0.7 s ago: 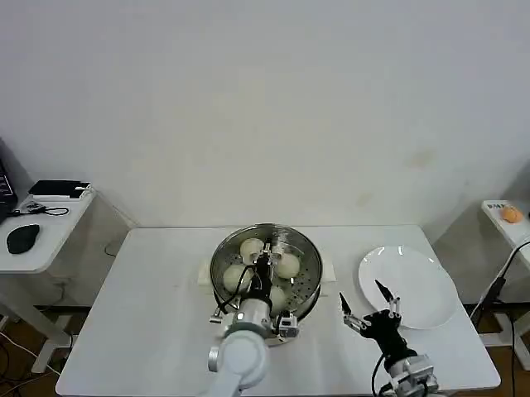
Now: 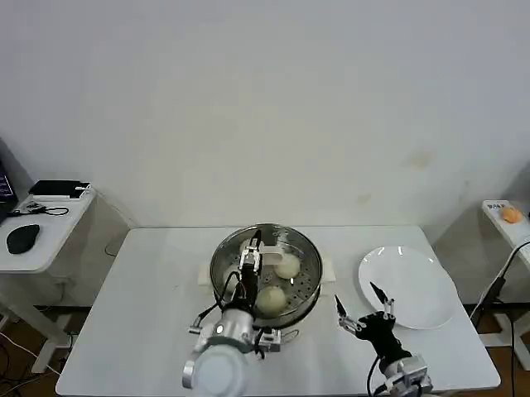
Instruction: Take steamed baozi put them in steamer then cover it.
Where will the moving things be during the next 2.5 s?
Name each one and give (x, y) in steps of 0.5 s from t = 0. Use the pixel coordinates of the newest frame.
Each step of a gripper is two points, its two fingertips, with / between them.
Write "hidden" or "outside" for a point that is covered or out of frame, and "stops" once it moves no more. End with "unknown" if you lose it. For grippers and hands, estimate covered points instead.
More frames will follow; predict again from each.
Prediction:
robot's left gripper: (265, 234)/(267, 256) (255, 244)/(262, 266) (181, 266)/(208, 283) (116, 302)/(151, 303) (105, 315)/(140, 312) (112, 324)/(146, 321)
robot's right gripper: (338, 291)/(368, 280) (337, 296)/(367, 285) (337, 301)/(366, 289) (333, 308)/(362, 296) stops

